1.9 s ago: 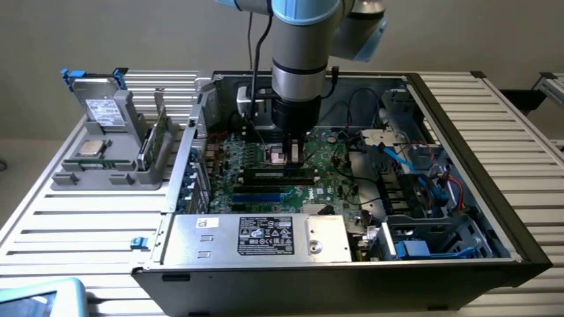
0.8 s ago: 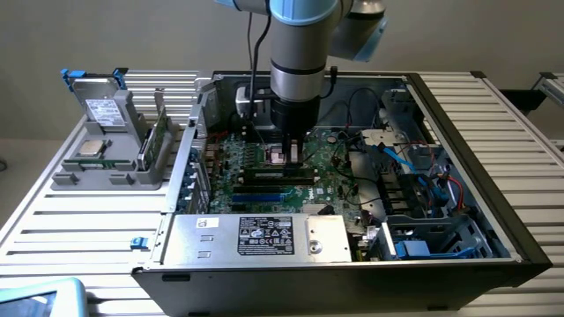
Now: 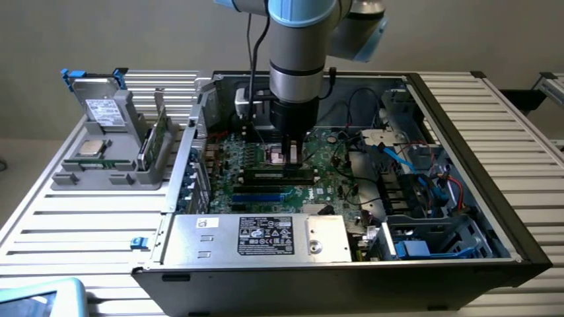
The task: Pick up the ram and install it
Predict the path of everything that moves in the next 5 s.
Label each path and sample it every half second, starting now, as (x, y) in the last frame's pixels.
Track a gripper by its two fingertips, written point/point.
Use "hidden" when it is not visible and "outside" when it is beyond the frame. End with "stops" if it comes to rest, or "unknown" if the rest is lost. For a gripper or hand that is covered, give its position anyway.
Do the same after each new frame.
gripper: (289, 172)/(289, 174) (289, 172)/(289, 174) (289, 172)/(290, 174) (290, 172)/(290, 174) (289, 173)/(289, 174) (289, 173)/(289, 174) (289, 173)/(289, 174) (289, 172)/(289, 174) (289, 170)/(290, 174) (294, 162)/(295, 166) (299, 158)/(300, 162)

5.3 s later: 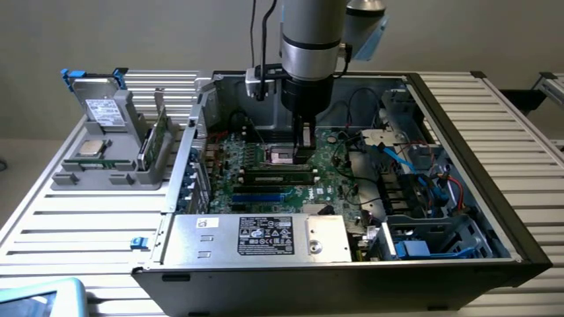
gripper: (299, 158)/(299, 162) (299, 158)/(299, 162) (299, 158)/(299, 161) (299, 160)/(299, 161) (299, 165)/(300, 165) (301, 168)/(301, 168) stops

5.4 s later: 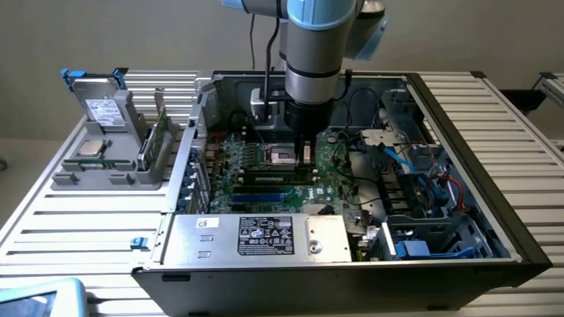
gripper: (301, 172)/(301, 173) (300, 169)/(300, 170) (292, 168)/(292, 169) (281, 169)/(281, 169) (276, 170)/(276, 171) (275, 171)/(275, 172) (275, 173)/(275, 173) (275, 172)/(275, 173) (276, 166)/(276, 167) (280, 164)/(280, 165) (281, 164)/(281, 164)

